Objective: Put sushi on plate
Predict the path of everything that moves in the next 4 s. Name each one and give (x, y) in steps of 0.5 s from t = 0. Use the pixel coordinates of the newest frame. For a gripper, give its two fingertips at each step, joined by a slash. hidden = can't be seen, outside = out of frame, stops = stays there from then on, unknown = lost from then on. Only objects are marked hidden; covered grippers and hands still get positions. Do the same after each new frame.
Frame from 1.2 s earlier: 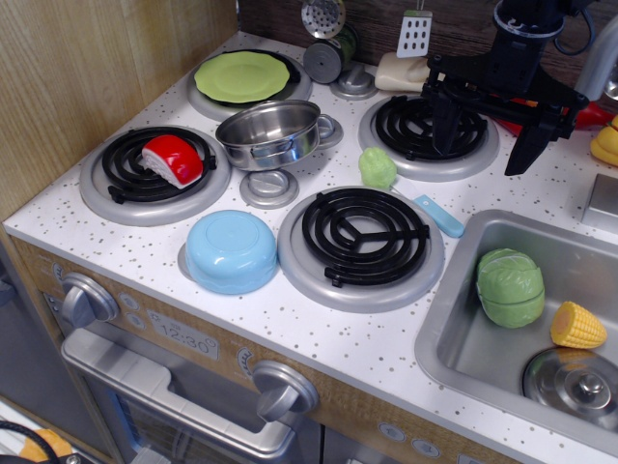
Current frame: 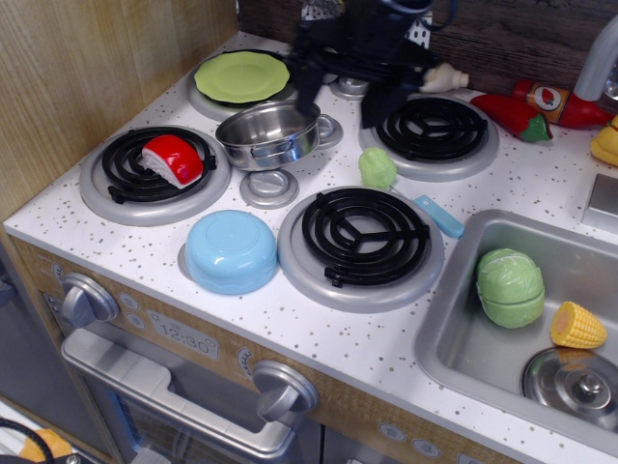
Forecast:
red and white sushi: (172, 160) (172, 160) (172, 160) (171, 162) (173, 159) (184, 134) (207, 81) (221, 76) (230, 72)
black robot gripper: (302, 112)/(368, 127) (232, 136)/(291, 138) (186, 161)/(238, 151) (166, 174)/(217, 160) (155, 177)/(204, 163) (163, 150)/(209, 141) (185, 88)/(231, 89) (197, 80)/(247, 82) (205, 75)/(256, 78)

